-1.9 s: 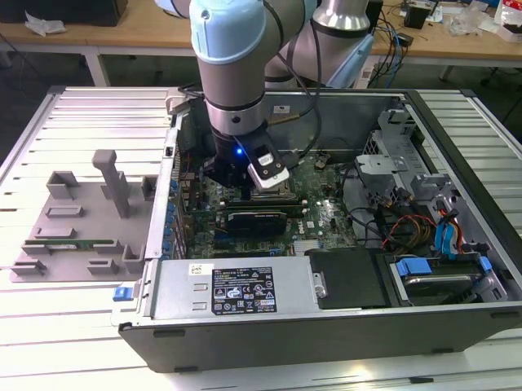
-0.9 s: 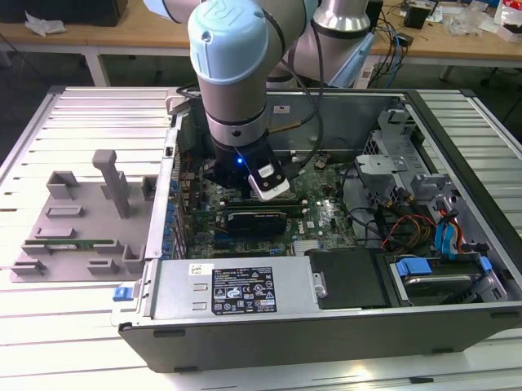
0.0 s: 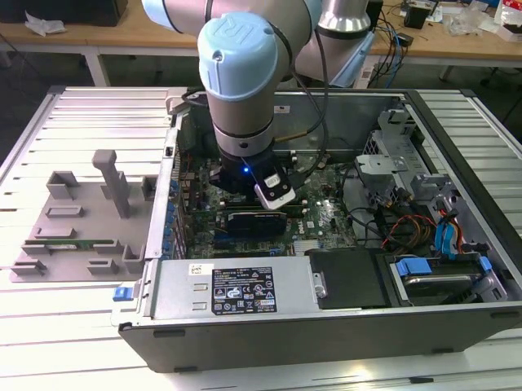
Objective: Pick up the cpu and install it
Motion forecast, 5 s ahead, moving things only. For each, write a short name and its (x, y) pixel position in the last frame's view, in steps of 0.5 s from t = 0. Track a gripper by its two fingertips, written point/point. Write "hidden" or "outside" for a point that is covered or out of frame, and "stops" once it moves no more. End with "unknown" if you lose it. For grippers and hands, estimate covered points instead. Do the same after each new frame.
gripper: (252, 200)/(252, 200) (252, 199)/(251, 199) (250, 197)/(250, 197) (247, 195)/(246, 195) (245, 196)/(245, 196) (245, 192)/(244, 192) (247, 186)/(246, 186) (258, 190)/(258, 190) (264, 189)/(263, 189) (266, 182)/(265, 182) (270, 184)/(269, 184)

